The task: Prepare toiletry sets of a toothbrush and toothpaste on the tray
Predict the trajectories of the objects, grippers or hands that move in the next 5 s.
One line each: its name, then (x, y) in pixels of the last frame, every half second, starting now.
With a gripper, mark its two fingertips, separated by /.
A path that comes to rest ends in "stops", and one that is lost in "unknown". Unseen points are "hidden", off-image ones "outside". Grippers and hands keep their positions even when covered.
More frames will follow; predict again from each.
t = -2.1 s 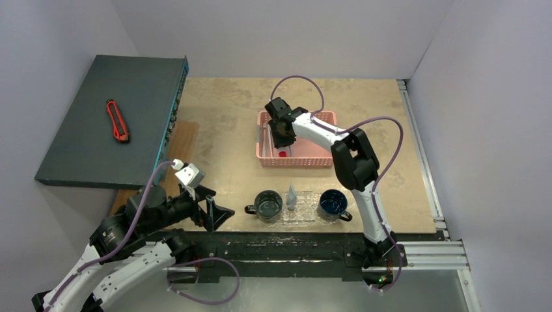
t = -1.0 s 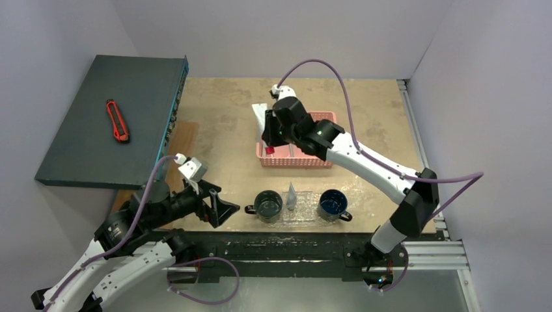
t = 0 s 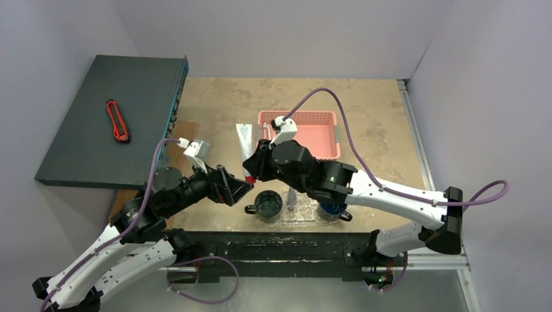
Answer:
white toothpaste tube with red cap: (247, 153) (239, 154) (239, 154) (243, 161) (247, 169) (250, 194) (249, 213) (242, 224) (238, 227) (238, 229) (246, 227)
robot's left gripper: (235, 176)/(253, 184) (243, 178)/(255, 184) (248, 179)/(253, 182) (248, 181)/(253, 184) (251, 195)/(254, 199) (246, 220)/(248, 226) (240, 238)/(239, 245) (232, 250)/(230, 258) (230, 251)/(227, 260) (230, 250)/(228, 258) (237, 230)/(234, 254)
robot's right gripper: (245, 163)/(250, 162) (236, 165)/(241, 164) (236, 165)/(241, 164) (235, 165)/(247, 162) (256, 163)/(271, 157) (272, 174)/(285, 160) (270, 196)/(278, 177) (260, 208)/(264, 190) (249, 221)/(249, 208) (247, 221)/(247, 221) (252, 219)/(252, 219)

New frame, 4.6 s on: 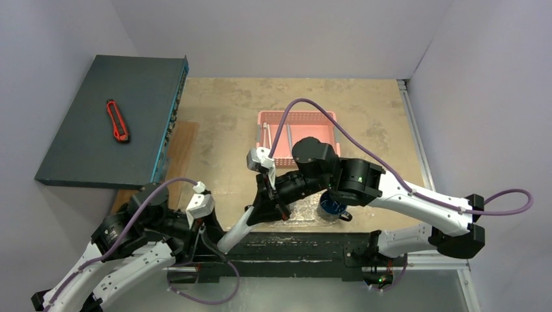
white toothpaste tube with red cap: (238, 229) (249, 226) (279, 221) (306, 214) (308, 201) (306, 193) (303, 191) (304, 193) (304, 195) stops
robot's left gripper: (232, 247)/(228, 259) (237, 222)/(237, 247) (235, 202)/(244, 226) stops
robot's right gripper: (247, 221)/(247, 221) (257, 218)/(257, 218) (285, 214)/(285, 214) (309, 209)/(309, 209) (312, 194)/(312, 194) (309, 186)/(309, 186) (306, 183)/(306, 183) (307, 186)/(307, 186) (306, 188)/(306, 188) (307, 191)/(307, 191) (306, 193)/(306, 193)

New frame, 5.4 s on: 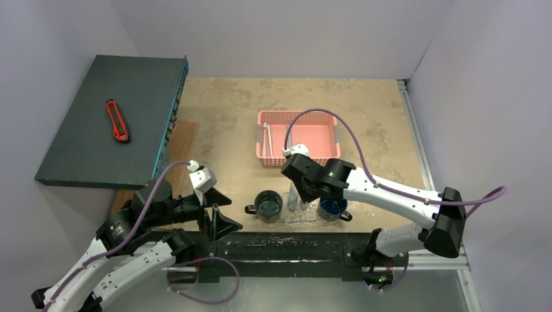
robot's right gripper: (306, 194)/(306, 194) (304, 195)/(308, 193) (299, 183)/(307, 179) (286, 157)/(295, 154) (274, 143)/(285, 139) (281, 138)/(292, 135) (284, 143)/(295, 141) (286, 145)/(294, 143) (288, 145)/(291, 145) stops

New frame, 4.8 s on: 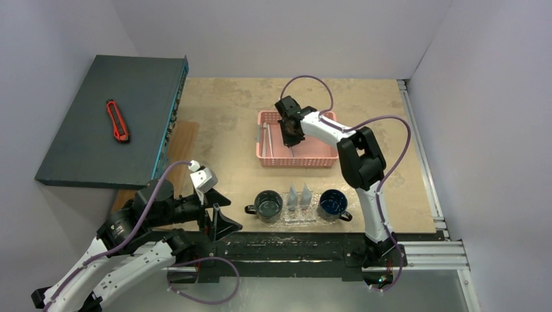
light blue toothbrush: (291, 140) (292, 134) (282, 132) (274, 132) (267, 146) (257, 156) (250, 155) (246, 155) (246, 160) (246, 177) (243, 202)
robot's left gripper: (232, 203)/(242, 226) (232, 203)/(243, 225) (232, 202)/(243, 224) (235, 195)/(247, 214) (242, 183)/(256, 198) (241, 179)/(256, 189) (243, 179)/(251, 184) (244, 180)/(246, 181) (242, 185)/(244, 186) (240, 199)/(241, 201) (233, 219)/(235, 221)
robot's right gripper: (290, 145)/(290, 145) (291, 133)/(291, 133) (280, 120)/(280, 120) (273, 134)/(273, 134) (264, 150)/(264, 150) (253, 158)/(253, 158) (245, 157)/(245, 157) (243, 157)/(243, 157) (247, 156)/(258, 158) (258, 167)/(275, 157) (260, 184)/(270, 165)

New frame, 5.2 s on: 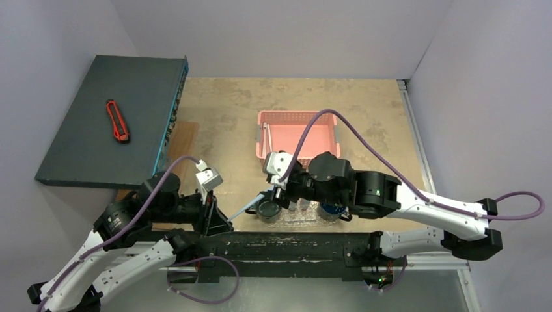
light blue toothbrush: (242, 210) (247, 217) (247, 221) (248, 224) (247, 217) (245, 209) (242, 205) stops
robot's left gripper: (233, 226)/(234, 228) (232, 234)/(233, 236) (233, 238)/(234, 240) (234, 239)/(235, 241) (232, 227)/(237, 238) (227, 207)/(235, 220) (225, 195)/(233, 204) (226, 196)/(231, 200) (226, 195)/(229, 198) (229, 196)/(231, 198) (232, 196)/(233, 198)
robot's right gripper: (260, 192)/(267, 170) (265, 220)/(262, 197) (262, 217)/(260, 200) (262, 214)/(262, 213) (262, 211)/(262, 210) (262, 208)/(263, 207) (258, 209)/(259, 208) (255, 208)/(256, 207) (258, 209)/(258, 208) (259, 208)/(260, 207) (260, 211)/(265, 202)

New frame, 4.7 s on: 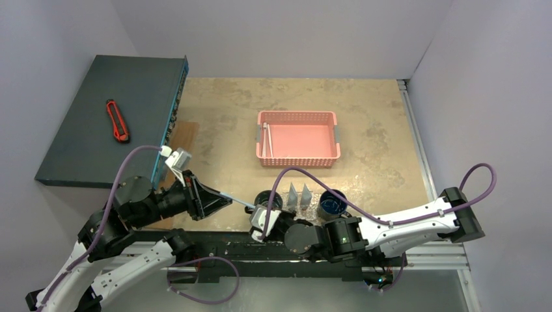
light blue toothbrush: (241, 203) (246, 202) (258, 207) (270, 213) (282, 208) hidden hidden (278, 204) (278, 207) (278, 210) (278, 213)
robot's left gripper: (230, 197)/(231, 198) (234, 195)/(235, 197) (244, 197)/(245, 198) (262, 207)/(264, 209) (276, 205)/(278, 207) (285, 205)/(288, 208) (287, 207)/(290, 210) (289, 210)/(291, 212) (290, 212)/(292, 215) stops
robot's right gripper: (259, 209)/(260, 208) (262, 212)/(271, 197) (281, 177)/(298, 166) (303, 150)/(323, 145) (308, 147)/(328, 143) (309, 149)/(329, 145) (309, 150)/(329, 146) (308, 151)/(328, 146) (307, 152)/(327, 147) stops

